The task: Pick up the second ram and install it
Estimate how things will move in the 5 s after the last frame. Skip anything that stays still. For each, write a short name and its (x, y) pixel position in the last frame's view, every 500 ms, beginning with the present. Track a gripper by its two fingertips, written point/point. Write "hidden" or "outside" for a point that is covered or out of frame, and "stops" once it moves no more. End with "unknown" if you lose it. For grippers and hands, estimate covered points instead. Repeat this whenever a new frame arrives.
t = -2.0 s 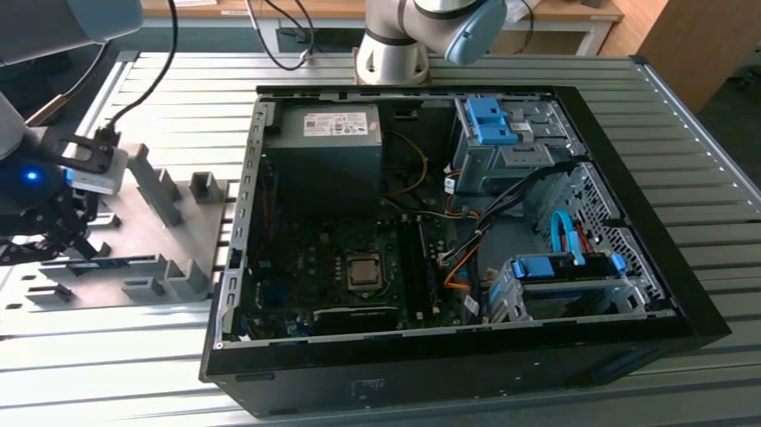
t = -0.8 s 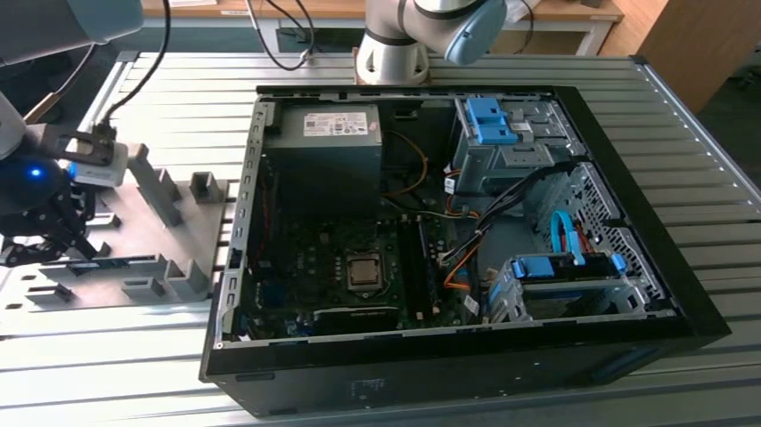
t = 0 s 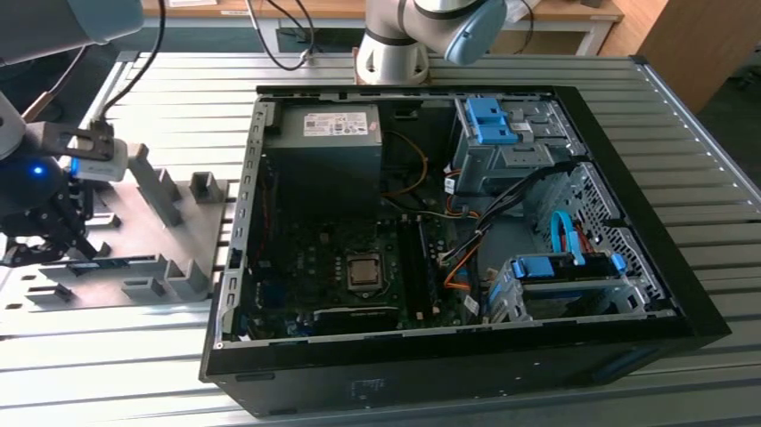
gripper: (110, 260)/(110, 260) (110, 261)/(110, 261) (110, 261)/(110, 261) (110, 261)/(110, 261) (111, 259)/(111, 259) (112, 256)/(112, 256) (112, 256)/(112, 256) (112, 256)/(112, 256) (113, 254)/(111, 259) (115, 247)/(109, 265) (115, 244)/(108, 267)

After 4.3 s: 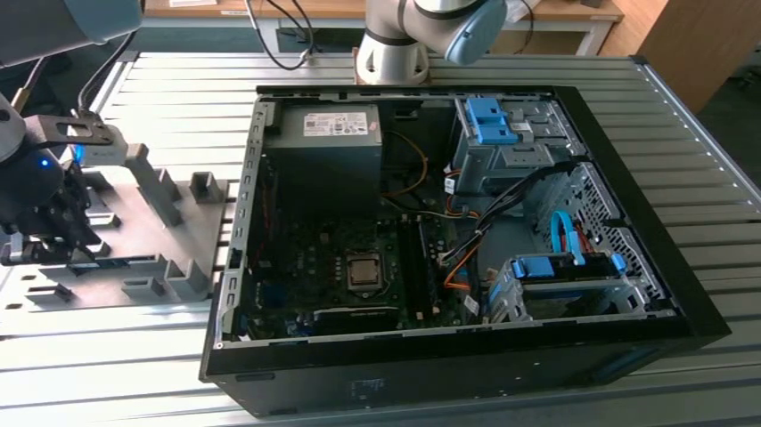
gripper: (114, 249)/(110, 263) (115, 244)/(108, 267) (115, 245)/(109, 267) (117, 246)/(110, 268) (118, 248)/(112, 270) (120, 249)/(114, 272) (122, 250)/(116, 272) (124, 250)/(119, 272) (128, 251)/(122, 273) stops

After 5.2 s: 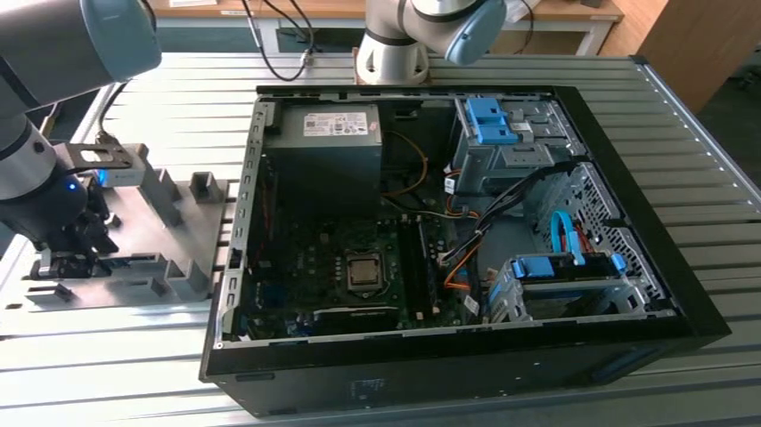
RAM stick: (101, 264) (101, 264) (100, 263) (100, 262) (100, 262) (100, 262) (99, 262) (97, 261) (93, 258) (91, 256) (89, 253)
gripper: (131, 256)/(126, 277) (131, 256)/(126, 277) (131, 259)/(127, 274) (130, 265)/(129, 269) (129, 265)/(129, 268) (129, 265)/(129, 268) (129, 265)/(129, 268) (127, 263)/(126, 265) (125, 261)/(124, 263) (123, 259)/(122, 261) (120, 257)/(120, 259)

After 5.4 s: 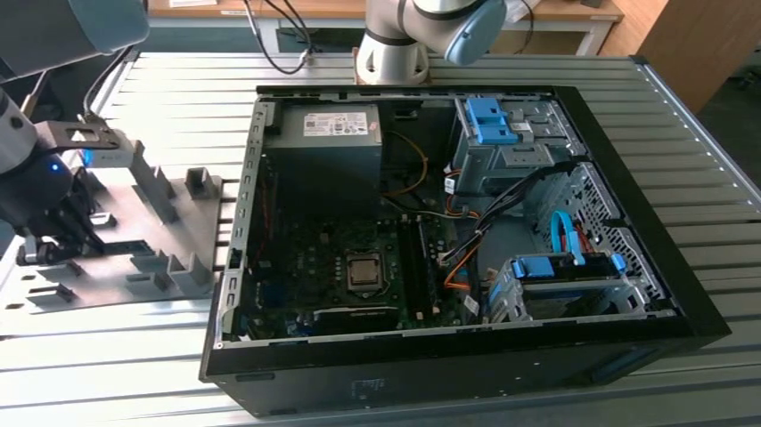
RAM stick: (87, 251) (83, 249) (81, 247) (79, 244) (76, 242) (73, 239) (70, 236) (68, 233) (65, 231) (62, 228) (59, 224)
gripper: (118, 254)/(117, 257) (116, 252)/(115, 255) (114, 250)/(113, 253) (111, 248)/(111, 251) (109, 246)/(108, 249) (106, 243)/(105, 246) (103, 241)/(103, 243) (101, 238)/(100, 241) (99, 236)/(98, 239) (95, 233)/(94, 236) (92, 230)/(91, 233)

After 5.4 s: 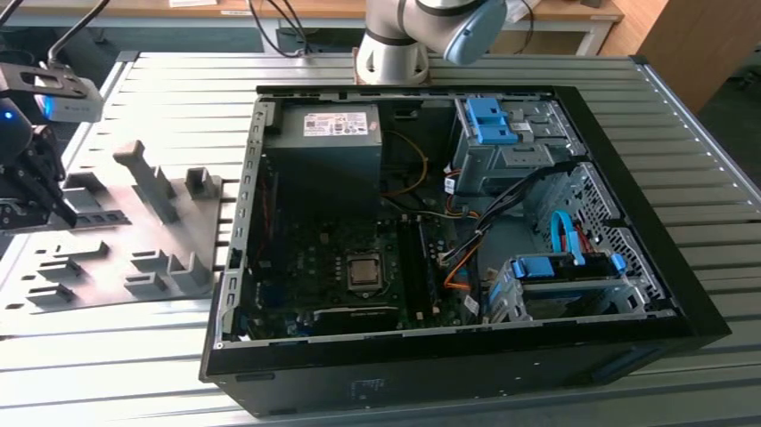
RAM stick: (57, 222) (54, 218) (50, 215) (47, 212) (44, 208) (40, 205) (37, 202) (34, 199) (31, 197) (29, 195) (25, 190)
gripper: (90, 228)/(89, 231) (86, 225)/(85, 228) (83, 222)/(82, 225) (80, 219)/(79, 222) (76, 216)/(75, 219) (73, 213)/(72, 215) (70, 210)/(69, 213) (67, 208)/(66, 211) (65, 206)/(64, 209) (63, 203)/(62, 206) (59, 200)/(58, 203)

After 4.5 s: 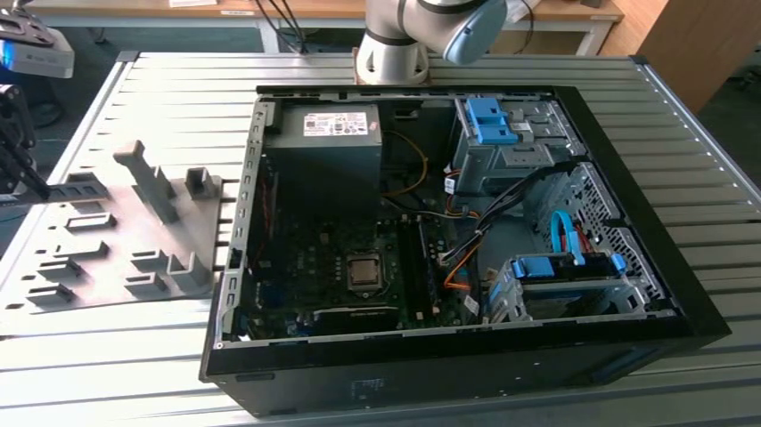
RAM stick: (29, 195) (25, 190) (21, 185) (17, 180) (12, 175) (5, 164) (1, 155) (0, 151) (7, 151) (15, 151) (23, 151)
gripper: (63, 203)/(62, 206) (59, 200)/(58, 203) (56, 197)/(54, 200) (50, 192)/(49, 195) (41, 184)/(40, 187) (31, 174)/(29, 177) (21, 165)/(20, 168) (21, 165)/(20, 168) (22, 165)/(21, 168) (35, 164)/(33, 167) (52, 163)/(50, 166)

